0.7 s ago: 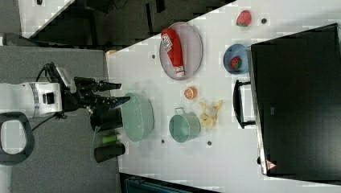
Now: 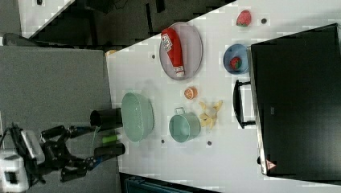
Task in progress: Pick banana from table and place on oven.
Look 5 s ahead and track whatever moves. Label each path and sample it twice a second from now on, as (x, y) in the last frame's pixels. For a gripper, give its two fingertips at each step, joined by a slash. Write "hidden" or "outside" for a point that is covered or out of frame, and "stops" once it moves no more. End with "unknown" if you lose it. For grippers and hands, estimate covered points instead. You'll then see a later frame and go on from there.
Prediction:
peeled yellow plush banana: (210, 114) (210, 114) (210, 114) (210, 114) (209, 111) (197, 108) (167, 109) (136, 109) (151, 111) (215, 113) (274, 116)
black two-finger gripper: (94, 129)/(102, 159) (133, 118)/(143, 142) (171, 107)/(184, 126) (199, 102)/(213, 117) (203, 105)/(214, 114) (195, 107)/(204, 112) (164, 107)/(175, 113) (133, 107)/(146, 114) (148, 107)/(162, 116) (214, 109)/(226, 121) (271, 111)/(284, 125)

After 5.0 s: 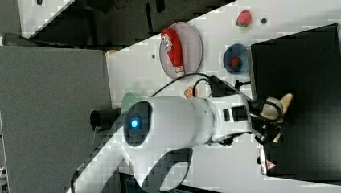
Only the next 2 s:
black two-finger gripper: (273, 111)/(286, 125) (239, 106)/(261, 124) (194, 107)/(215, 126) (144, 109)/(162, 129) (103, 111)/(117, 132)

